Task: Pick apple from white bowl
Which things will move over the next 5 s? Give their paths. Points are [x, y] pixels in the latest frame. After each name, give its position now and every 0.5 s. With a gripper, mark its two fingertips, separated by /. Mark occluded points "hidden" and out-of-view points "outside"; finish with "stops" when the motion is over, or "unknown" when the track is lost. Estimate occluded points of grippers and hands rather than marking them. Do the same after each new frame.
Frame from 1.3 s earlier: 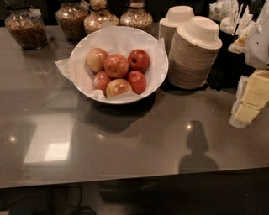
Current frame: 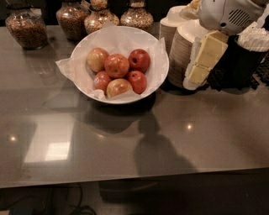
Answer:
robot gripper with yellow fingers: [189, 87]/[181, 14] [177, 83]/[173, 12] [162, 75]/[159, 18] [144, 65]/[143, 28] [126, 56]/[127, 38] [122, 68]/[123, 37] [122, 76]/[122, 41] [119, 77]/[119, 44] [116, 79]/[116, 49] [113, 80]/[114, 53] [111, 78]/[113, 55]

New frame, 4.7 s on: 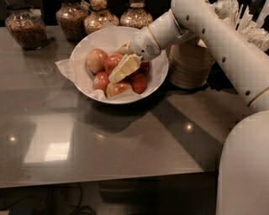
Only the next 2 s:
red apple: [116, 66] [117, 66] [117, 65] [115, 51] [114, 40]
robot gripper with yellow fingers: [112, 80]/[113, 55] [111, 77]/[113, 56] [111, 76]/[113, 55] [108, 64]/[110, 40] [110, 56]/[108, 29]

